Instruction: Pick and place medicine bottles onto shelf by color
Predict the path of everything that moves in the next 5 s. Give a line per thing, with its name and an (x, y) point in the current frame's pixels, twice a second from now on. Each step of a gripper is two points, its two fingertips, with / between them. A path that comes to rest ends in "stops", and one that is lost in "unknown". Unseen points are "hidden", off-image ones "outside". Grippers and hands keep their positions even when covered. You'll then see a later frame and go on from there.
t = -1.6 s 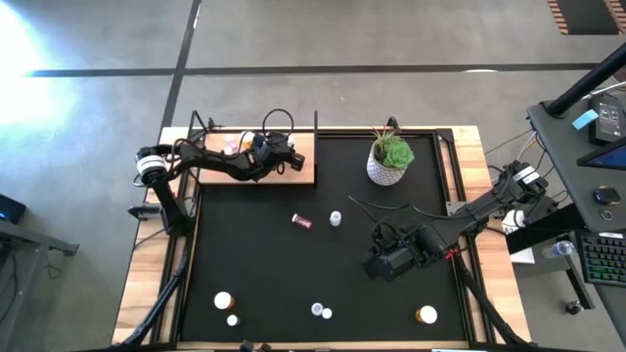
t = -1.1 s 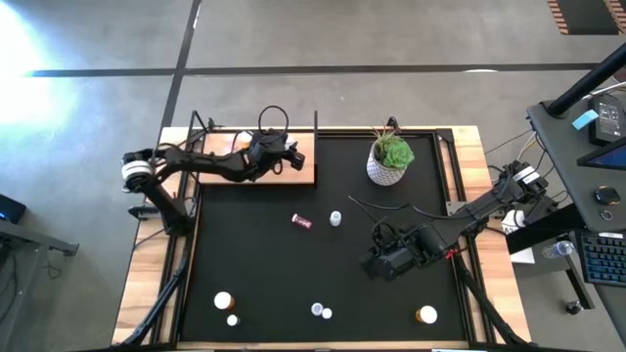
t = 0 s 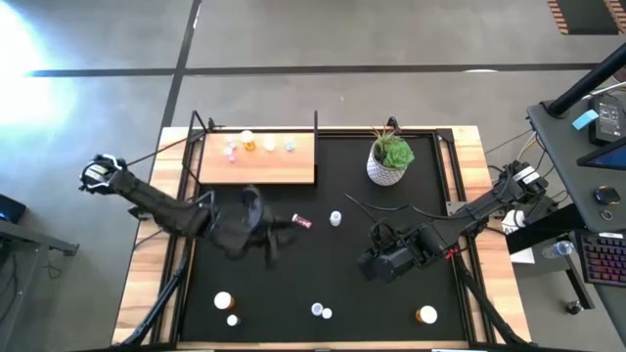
left gripper: (295, 223)/(295, 240) (275, 247)/(269, 261) (254, 272)/(243, 283) (234, 296)/(216, 304) (232, 293)/(216, 300) (230, 289)/(216, 296) (240, 240)/(227, 247) (253, 179)/(241, 186) (256, 153)/(244, 160) (253, 151)/(241, 157) (252, 150)/(240, 156)

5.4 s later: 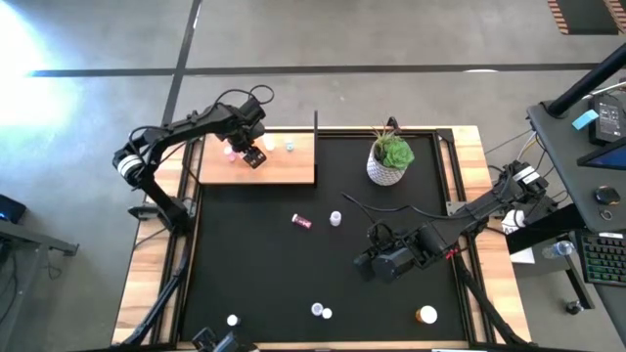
left gripper: (252, 151)/(240, 156) (254, 147)/(237, 156) (254, 139)/(236, 153) (255, 131)/(259, 143) (283, 179)/(286, 199) (310, 222)/(315, 245) (310, 224)/(313, 246) (302, 217)/(306, 238) (316, 212)/(321, 233) (331, 208)/(337, 227) (333, 210)/(338, 225)
right gripper: (364, 252)/(373, 270) (364, 252)/(373, 270) (364, 252)/(373, 270) (364, 252)/(373, 270) (363, 252)/(372, 270) (356, 249)/(364, 267) (350, 235)/(356, 253) (347, 213)/(351, 232) (356, 216)/(361, 235) (366, 222)/(372, 240) (367, 222)/(373, 241)

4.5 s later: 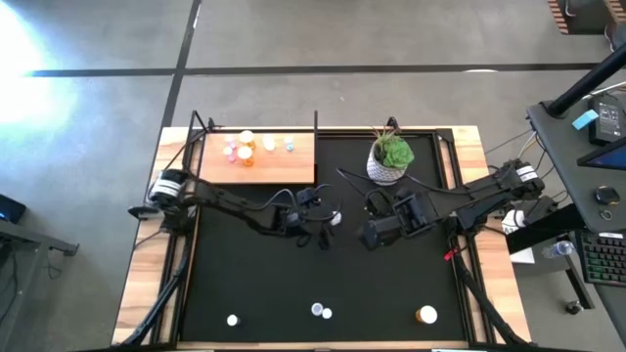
white medicine bottle: (335, 218) (335, 218) (335, 218) (319, 211) (281, 185) (273, 169) (272, 166) (271, 162) stops
left gripper: (333, 207)/(338, 227) (334, 210)/(337, 225) (335, 213)/(336, 224) (317, 207)/(321, 217) (277, 182)/(286, 191) (268, 168)/(278, 174) (267, 165)/(277, 170) (266, 161)/(275, 166) (264, 158)/(275, 162) (262, 154)/(276, 158) (260, 150)/(277, 154)

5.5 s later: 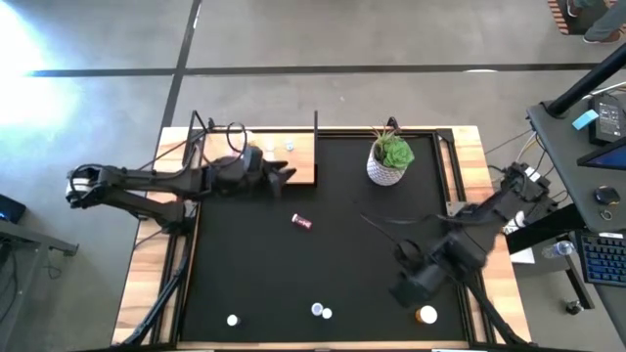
left gripper: (288, 162)/(296, 170) (294, 193)/(298, 203) (295, 193)/(299, 204) (296, 194)/(300, 204) (296, 194)/(300, 204) (296, 194)/(300, 204) (296, 193)/(300, 204) (295, 193)/(299, 203) (295, 190)/(300, 202) (291, 186)/(295, 197) (282, 181)/(285, 190)
right gripper: (398, 276)/(412, 290) (418, 307)/(436, 319) (416, 306)/(435, 320) (415, 306)/(433, 321) (417, 307)/(431, 321) (418, 308)/(429, 321) (415, 307)/(425, 319) (410, 304)/(421, 316) (369, 258)/(377, 271) (340, 228)/(346, 241) (332, 224)/(336, 236)

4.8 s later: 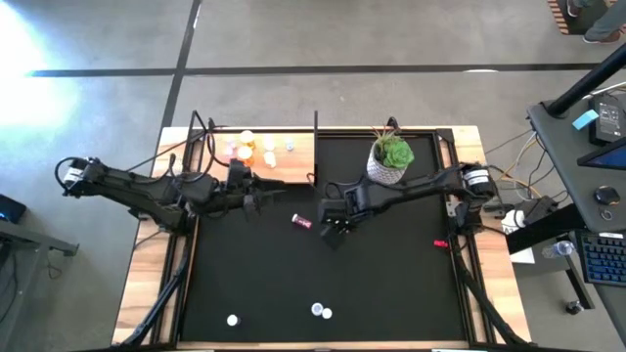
orange pill bottle with white cap: hidden hidden hidden (329, 229) (329, 229) (329, 229) (329, 227) (329, 227) (330, 226) (319, 217) (277, 187)
left gripper: (285, 182)/(287, 191) (279, 179)/(282, 188) (278, 184)/(282, 196) (286, 194)/(290, 211) (311, 213)/(312, 232) (323, 219)/(326, 239) (327, 221)/(329, 238) (328, 222)/(330, 236) (328, 221)/(331, 235) (316, 213)/(321, 226) (272, 186)/(281, 196)
right gripper: (335, 224)/(339, 237) (328, 223)/(332, 236) (326, 220)/(331, 238) (332, 220)/(338, 242) (353, 233)/(361, 253) (366, 257)/(378, 275) stops

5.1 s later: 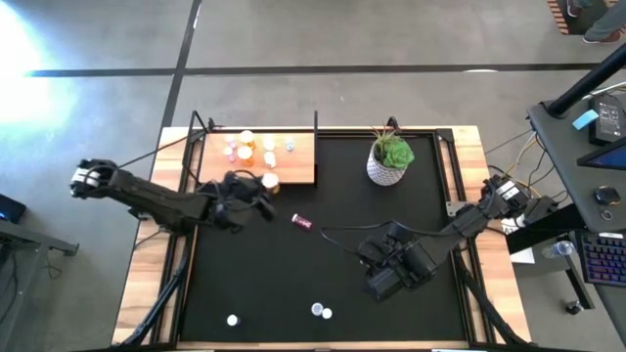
orange pill bottle with white cap: (271, 183) (256, 175) (246, 170) stops
left gripper: (265, 182)/(275, 192) (250, 174)/(261, 182) (240, 170)/(252, 176) (239, 171)/(251, 178) (238, 170)/(251, 177) (236, 166)/(252, 173) (241, 156)/(258, 166) (272, 189)/(280, 206) (277, 250)/(270, 265) (264, 282)/(250, 294) (248, 302)/(232, 313)
right gripper: (368, 260)/(380, 278) (365, 259)/(377, 277) (362, 258)/(374, 275) (360, 256)/(372, 274) (359, 256)/(371, 274) (359, 256)/(371, 274) (359, 256)/(371, 274) (358, 257)/(370, 275) (356, 258)/(368, 275) (352, 259)/(364, 277) (349, 260)/(361, 278)

